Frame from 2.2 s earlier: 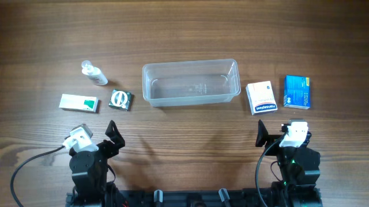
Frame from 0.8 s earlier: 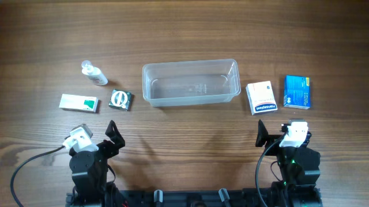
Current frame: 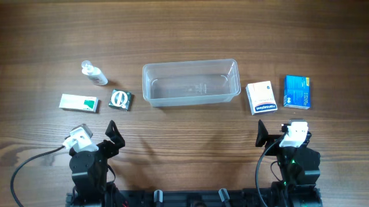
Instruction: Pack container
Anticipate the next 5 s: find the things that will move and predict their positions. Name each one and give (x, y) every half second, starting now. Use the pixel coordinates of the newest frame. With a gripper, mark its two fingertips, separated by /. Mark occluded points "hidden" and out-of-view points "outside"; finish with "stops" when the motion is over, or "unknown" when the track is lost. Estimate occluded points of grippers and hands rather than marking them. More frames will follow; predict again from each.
white Hansaplast box: (261, 98) (261, 98) (261, 98) (261, 98) (261, 98) (261, 98) (261, 98) (261, 98) (261, 99) (261, 100) (245, 85)
robot's right gripper: (261, 121)/(291, 121) (261, 121)/(291, 121) (261, 121)/(291, 121) (261, 120)/(291, 121) (256, 112)/(280, 110) (260, 83)/(290, 83) (250, 82)/(277, 82) (249, 93)/(276, 95) (248, 96)/(274, 99) (252, 99)/(269, 102) (260, 69)/(277, 71)

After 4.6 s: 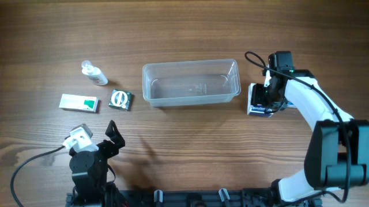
white Hansaplast box: (261, 100) (241, 82) (225, 69) (222, 76) (222, 78) (223, 81) (220, 84) stops
robot's right gripper: (253, 101)/(269, 104) (252, 67)/(270, 67) (216, 70)/(233, 71) (213, 83)/(230, 84) (214, 86)/(230, 85) (218, 80)/(238, 78) (217, 72)/(223, 71) (216, 87)/(217, 87) (221, 66)/(229, 65) (214, 76)/(214, 76) (207, 81)/(207, 81)

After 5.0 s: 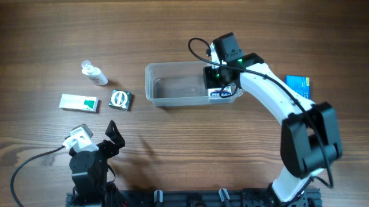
blue box: (297, 92) (297, 92) (297, 92) (297, 92) (297, 92) (297, 93) (274, 75) (225, 71) (200, 80) (199, 85) (199, 87)
robot's right gripper: (207, 81)/(207, 81) (207, 85)/(207, 85) (246, 53)/(268, 57) (293, 76)/(322, 87) (288, 88)/(315, 96) (286, 96)/(304, 101) (276, 76)/(295, 82) (202, 72)/(221, 71) (191, 85)/(208, 86) (190, 87)/(210, 89) (196, 81)/(199, 81)

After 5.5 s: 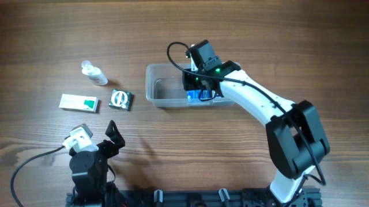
white Hansaplast box: (223, 86) (223, 86) (223, 86) (223, 86) (223, 86) (226, 86) (231, 87) stops
blue box: (199, 86) (199, 87) (199, 87) (199, 87) (199, 87) (202, 87) (207, 88) stops
clear plastic container: (195, 85) (195, 85) (195, 85) (195, 85) (195, 85) (198, 85) (203, 86) stops
robot's left gripper: (87, 134)/(112, 122) (87, 134)/(112, 122) (87, 134)/(112, 122) (87, 134)/(112, 122) (87, 134)/(112, 122) (87, 134)/(112, 122) (87, 134)/(112, 122) (87, 134)/(112, 122) (84, 131)/(110, 119) (89, 125)/(113, 114) (73, 92)/(101, 77)
robot's right gripper: (186, 81)/(187, 80) (192, 85)/(193, 85) (189, 80)/(189, 80) (185, 80)/(185, 80) (193, 82)/(193, 82) (182, 82)/(182, 82) (192, 86)/(192, 86) (225, 56)/(225, 56) (280, 46)/(303, 62) stops

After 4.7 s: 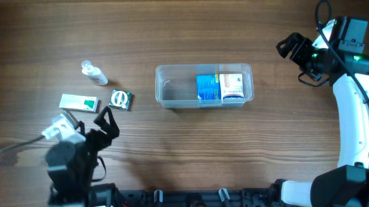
white and green box: (79, 103) (79, 103) (79, 103) (79, 105) (78, 107) (77, 109) (132, 75) (180, 82) (189, 86) stops
robot's left gripper: (83, 122)/(108, 108) (72, 96)/(98, 77) (57, 120)/(66, 90) (74, 118)/(80, 95) (80, 116)/(84, 102) (79, 114)/(83, 106) (132, 78)/(141, 74) (184, 73)/(196, 74) (183, 80)/(195, 83) (184, 81)/(202, 86) (178, 79)/(203, 85)

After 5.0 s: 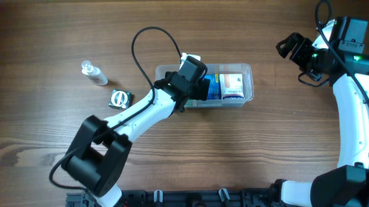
robot's left gripper: (178, 79)/(203, 85) (184, 80)/(201, 84) (186, 81)/(197, 84) (183, 82)/(200, 86) (182, 82)/(199, 87) (185, 83)/(196, 87) (185, 75)/(195, 82) (184, 72)/(195, 86) (183, 62)/(200, 77) (182, 60)/(188, 64) (189, 67)/(189, 67)

